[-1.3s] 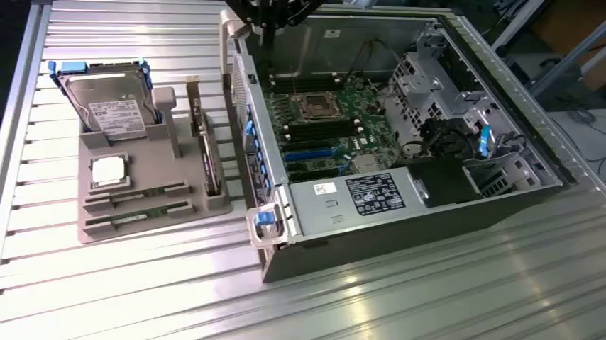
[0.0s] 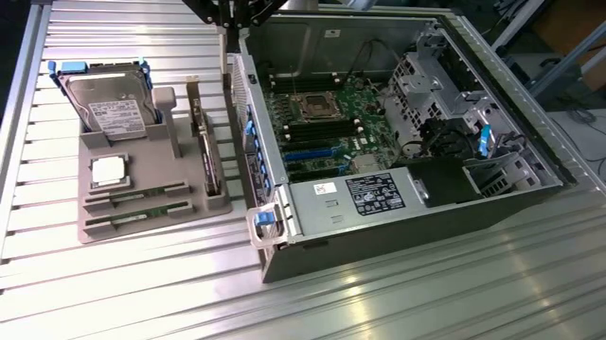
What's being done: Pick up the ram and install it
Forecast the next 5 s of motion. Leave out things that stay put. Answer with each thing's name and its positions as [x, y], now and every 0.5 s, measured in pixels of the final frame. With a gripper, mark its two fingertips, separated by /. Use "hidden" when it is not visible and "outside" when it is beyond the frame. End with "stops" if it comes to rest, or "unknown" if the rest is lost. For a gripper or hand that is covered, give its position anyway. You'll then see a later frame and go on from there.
gripper: [233, 40]/[233, 40] [217, 40]/[217, 40] [204, 40]/[204, 40] [186, 41]/[186, 41] [170, 41]/[169, 41] [154, 41]/[153, 41] [154, 42]/[153, 42] [154, 49]/[154, 49] [155, 63]/[155, 63] [156, 73]/[156, 73] [157, 89]/[157, 89]

